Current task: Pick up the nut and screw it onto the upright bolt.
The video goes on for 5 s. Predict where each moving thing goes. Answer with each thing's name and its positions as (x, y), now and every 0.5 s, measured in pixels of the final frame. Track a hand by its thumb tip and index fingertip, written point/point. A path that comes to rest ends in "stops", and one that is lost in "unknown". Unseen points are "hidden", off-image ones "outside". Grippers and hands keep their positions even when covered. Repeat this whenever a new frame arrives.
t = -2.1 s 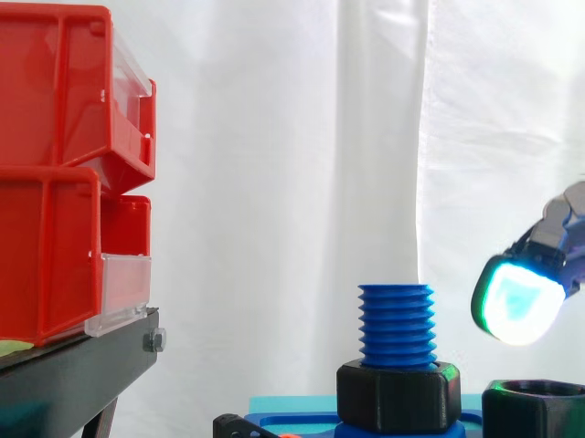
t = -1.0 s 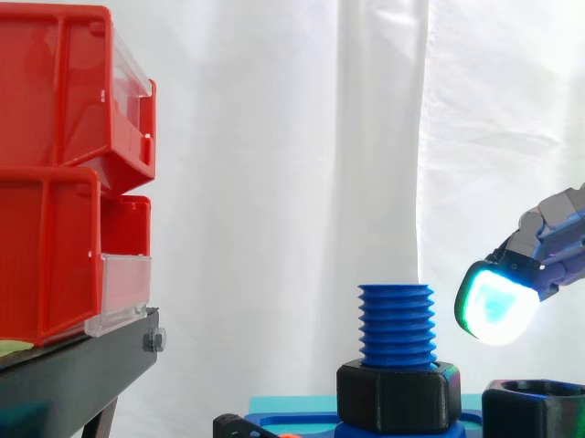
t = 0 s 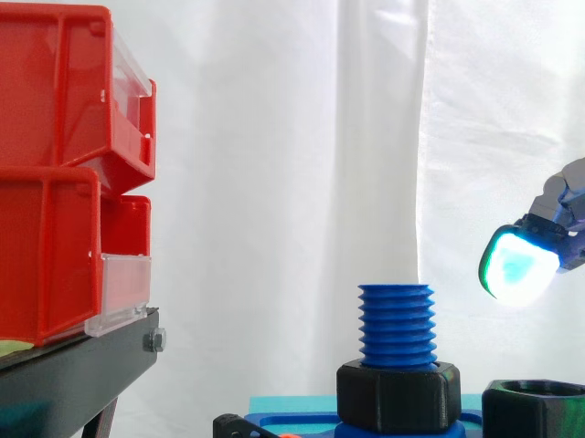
black hex nut: (543, 413) (543, 413) (543, 413) (543, 413) (543, 413) (543, 413) (543, 413) (543, 413) (541, 415) (543, 411) (546, 384)
robot hand with glowing fingertips: (583, 342)/(511, 292) (583, 357)/(509, 305) (583, 373)/(507, 319) (583, 388)/(505, 332) (583, 401)/(503, 346) (583, 414)/(502, 360) (583, 421)/(505, 369) (583, 423)/(511, 376) (583, 431)/(517, 397) (578, 419)/(518, 400) (578, 386)/(518, 374)

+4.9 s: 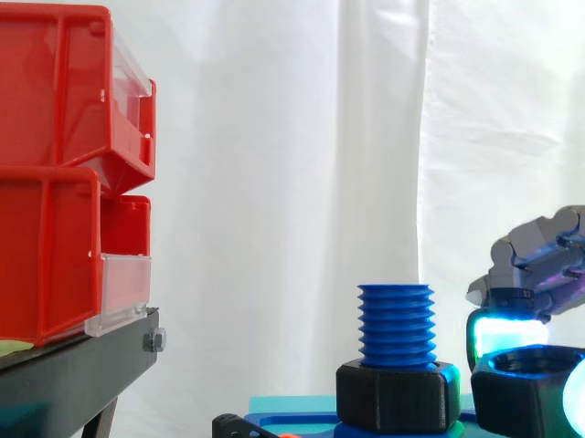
black hex nut: (537, 391) (583, 353) (543, 159) (457, 145) (409, 196) (404, 223) (394, 255) (395, 258) (397, 261) stops
robot hand with glowing fingertips: (576, 400)/(508, 379) (583, 333)/(558, 353) (583, 118)/(491, 199) (502, 109)/(408, 186) (449, 172)/(369, 225) (443, 203)/(365, 246) (433, 237)/(360, 275) (435, 240)/(360, 277) (437, 243)/(361, 279) (439, 246)/(361, 282) (441, 251)/(362, 288)

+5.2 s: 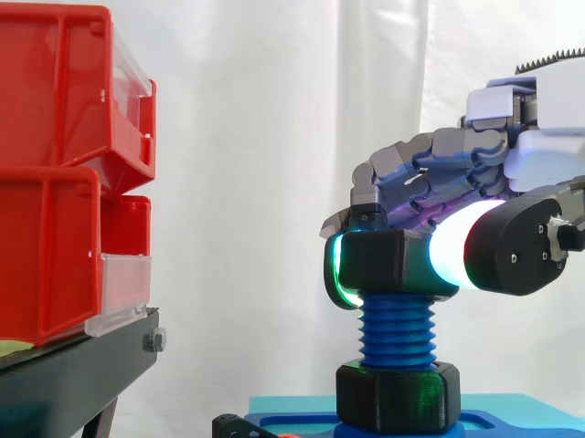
robot hand with glowing fingertips: (442, 253)/(363, 290) (442, 253)/(362, 289) (442, 254)/(363, 290) (445, 258)/(363, 290) (444, 258)/(360, 285) (446, 263)/(363, 292) (449, 272)/(367, 304) (448, 271)/(366, 301) (445, 259)/(352, 294) (441, 230)/(319, 280) (428, 125)/(306, 250)

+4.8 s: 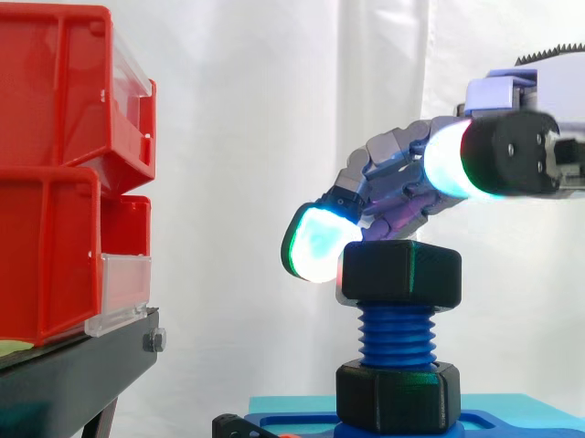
robot hand with glowing fingertips: (437, 162)/(312, 267) (414, 71)/(297, 224) (411, 65)/(301, 225) (418, 88)/(312, 242) (424, 110)/(323, 259) (423, 136)/(351, 269) (421, 162)/(382, 278) (397, 89)/(333, 222) (405, 35)/(304, 196) (419, 47)/(301, 211) (437, 101)/(314, 252)

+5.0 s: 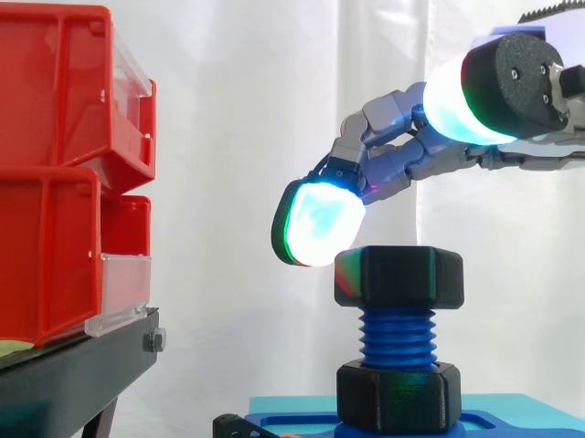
robot hand with glowing fingertips: (437, 101)/(314, 252) (430, 135)/(346, 271) (431, 153)/(378, 278) (423, 87)/(311, 223) (438, 60)/(305, 220) (441, 60)/(313, 224) (442, 62)/(316, 227) (440, 62)/(320, 228) (435, 61)/(322, 229) (418, 49)/(303, 214) (392, 105)/(287, 262)

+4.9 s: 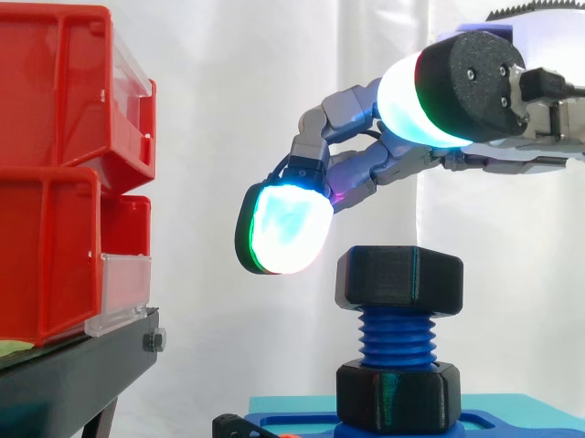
black hex nut: (399, 280) (400, 283) (401, 286) (401, 288) (400, 288) (399, 288) (399, 288) (401, 294) (402, 300) stops
robot hand with glowing fingertips: (391, 99)/(282, 259) (395, 133)/(305, 274) (400, 167)/(327, 290) (395, 160)/(323, 286) (385, 125)/(302, 269) (375, 91)/(280, 253) (386, 80)/(279, 264) (398, 112)/(296, 290) (397, 151)/(329, 301) (394, 148)/(333, 287) (393, 123)/(307, 269)

